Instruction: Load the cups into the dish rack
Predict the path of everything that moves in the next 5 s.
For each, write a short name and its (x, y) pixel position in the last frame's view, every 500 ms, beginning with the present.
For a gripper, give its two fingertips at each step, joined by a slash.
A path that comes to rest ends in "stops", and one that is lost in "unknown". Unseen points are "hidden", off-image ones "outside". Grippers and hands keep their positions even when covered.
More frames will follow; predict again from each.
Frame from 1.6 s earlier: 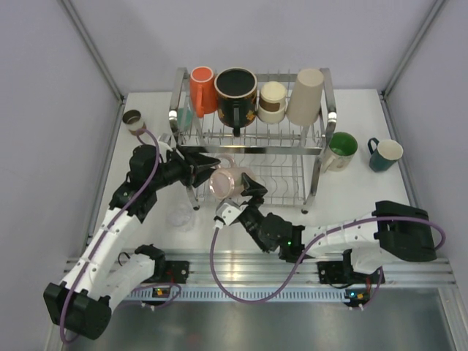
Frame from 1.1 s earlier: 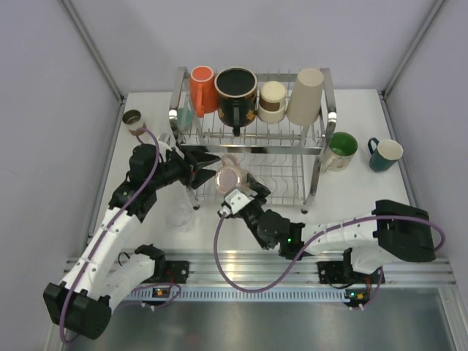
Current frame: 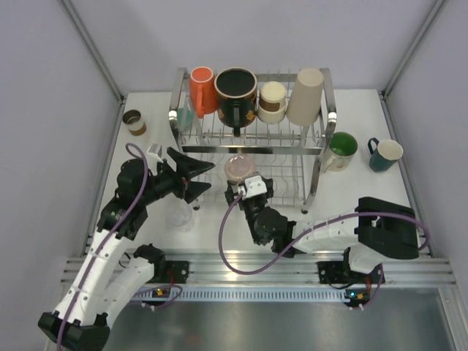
pale pink mug: (240, 170) (234, 168) (228, 167) (222, 166) (214, 158) (212, 149) (214, 143) (215, 140) (215, 140) (217, 141) (221, 140)
robot's left gripper: (210, 184)/(213, 165) (208, 185)/(211, 174) (178, 182)/(183, 169) (146, 164)/(158, 144) (137, 143)/(153, 120) (130, 129)/(140, 106) (139, 141)/(150, 120) (143, 157)/(154, 137) (139, 175)/(152, 156) (141, 190)/(153, 172) (147, 197)/(157, 182)
robot's right gripper: (231, 179)/(255, 172) (230, 178)/(254, 172) (227, 173)/(250, 167) (215, 177)/(235, 167) (209, 168)/(228, 158) (206, 157)/(226, 148) (210, 151)/(229, 144) (206, 147)/(226, 140) (207, 145)/(230, 137) (206, 140)/(230, 132) (214, 146)/(238, 138)

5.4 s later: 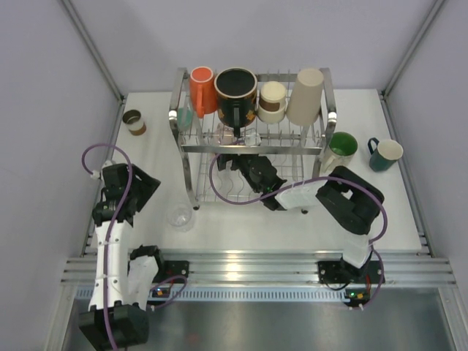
pale pink mug: (225, 140) (222, 141) (215, 143) stops
robot's left gripper: (148, 197)/(158, 182) (148, 197)/(159, 182) (149, 197)/(160, 183) (151, 197)/(161, 183) (154, 199)/(162, 189) (163, 206)/(169, 198) (165, 212)/(172, 202) (152, 195)/(164, 184) (150, 194)/(163, 182) (152, 190)/(163, 176) (150, 185)/(160, 171)
robot's right gripper: (215, 150)/(238, 141) (219, 152)/(234, 146) (213, 147)/(226, 142) (211, 145)/(223, 140) (217, 152)/(228, 147) (222, 167)/(231, 162) (222, 177)/(230, 172) (218, 195)/(225, 191) (182, 216)/(189, 208) (173, 230)/(176, 219) (177, 233)/(178, 224)

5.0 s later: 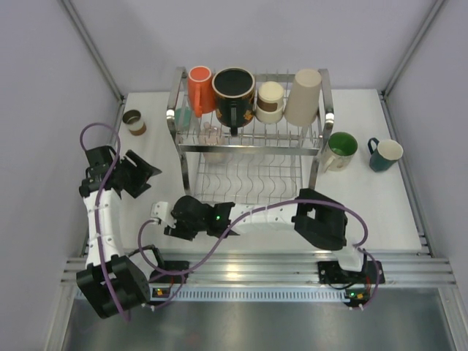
clear glass tumbler: hidden hidden (211, 139) (218, 88) (239, 47) (240, 41) (230, 55) (224, 68) (224, 76) (221, 83) (219, 104)
robot's left gripper: (150, 185)/(160, 171) (152, 177)/(162, 163) (150, 124)/(151, 118) (119, 83)/(113, 103) (168, 44)/(153, 34) (209, 57)/(200, 59) (212, 59)/(203, 60) (210, 67)/(203, 67) (213, 70)/(205, 70) (209, 66)/(201, 63) (205, 76)/(196, 75)
robot's right gripper: (177, 234)/(179, 224) (189, 222)/(189, 221) (231, 138)/(232, 137) (198, 100)/(199, 98) (237, 25)/(238, 24) (233, 54)/(234, 53) (224, 67)/(226, 66) (218, 84)/(219, 82) (221, 88)/(222, 86) (214, 97)/(216, 95) (215, 130)/(233, 107)

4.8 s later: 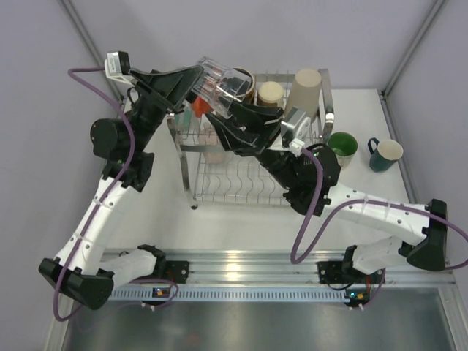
clear glass tumbler: (220, 86) (218, 131) (216, 173) (210, 189) (208, 192) (211, 192) (227, 204) (242, 211) (233, 196) (228, 190) (223, 189)
robot's left gripper: (208, 67)/(199, 65) (200, 102)/(194, 105) (206, 154)/(209, 156) (199, 171)/(205, 174) (195, 176)/(205, 177) (194, 175)/(206, 174) (216, 189)/(231, 191) (230, 190)/(248, 196) (223, 184)/(243, 189) (217, 182)/(237, 184) (213, 180)/(234, 180)
robot's right gripper: (207, 111)/(219, 98) (242, 159)/(258, 134) (271, 166)/(287, 141) (269, 170)/(286, 147) (263, 183)/(278, 159) (263, 181)/(279, 157) (257, 181)/(273, 158) (266, 181)/(283, 157) stops

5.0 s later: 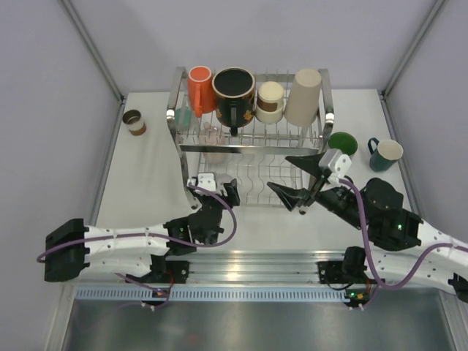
clear glass tumbler: (222, 189) (217, 187) (214, 183) (214, 179) (214, 176) (213, 174) (212, 176) stops
robot's left gripper: (213, 179)/(234, 179) (209, 180)/(230, 177) (207, 178)/(227, 174) (205, 175)/(226, 170) (203, 174)/(223, 169) (202, 174)/(224, 168) (200, 171)/(224, 165) (231, 188)/(231, 188) (226, 183)/(226, 183) (241, 191)/(241, 191) (196, 202)/(196, 202)
robot's right gripper: (269, 181)/(286, 158) (278, 181)/(295, 158) (282, 181)/(299, 158) (282, 181)/(300, 158) (284, 180)/(302, 157) (287, 180)/(305, 157) (287, 179)/(306, 156) (285, 182)/(303, 159) stops

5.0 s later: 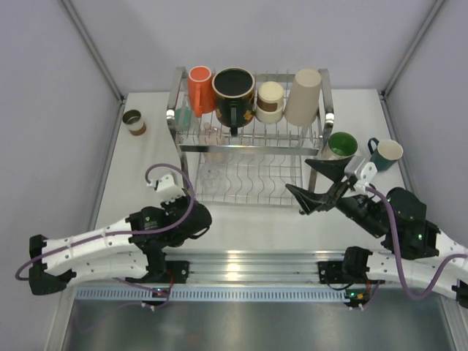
small cream cup with brown band: (134, 122) (134, 122) (134, 122) (134, 122) (134, 123) (151, 114) (178, 99) (205, 93) (194, 100) (183, 107) (191, 110)
robot's left gripper: (196, 202)/(196, 202) (150, 169)/(150, 169) (130, 135)/(140, 123) (125, 121)/(134, 112) (124, 134)/(132, 124) (133, 136)/(133, 136) (120, 81)/(120, 80) (196, 90)/(196, 90) (176, 103)/(175, 103) (178, 97)/(178, 98) (187, 101)/(187, 101)
robot's right gripper: (287, 183)/(305, 160) (296, 184)/(314, 161) (290, 182)/(308, 162) (290, 179)/(309, 160) (293, 175)/(313, 157) (288, 176)/(308, 158) (286, 164)/(303, 137) (242, 121)/(252, 89) (226, 118)/(226, 89) (208, 127)/(206, 96) (193, 131)/(193, 100)

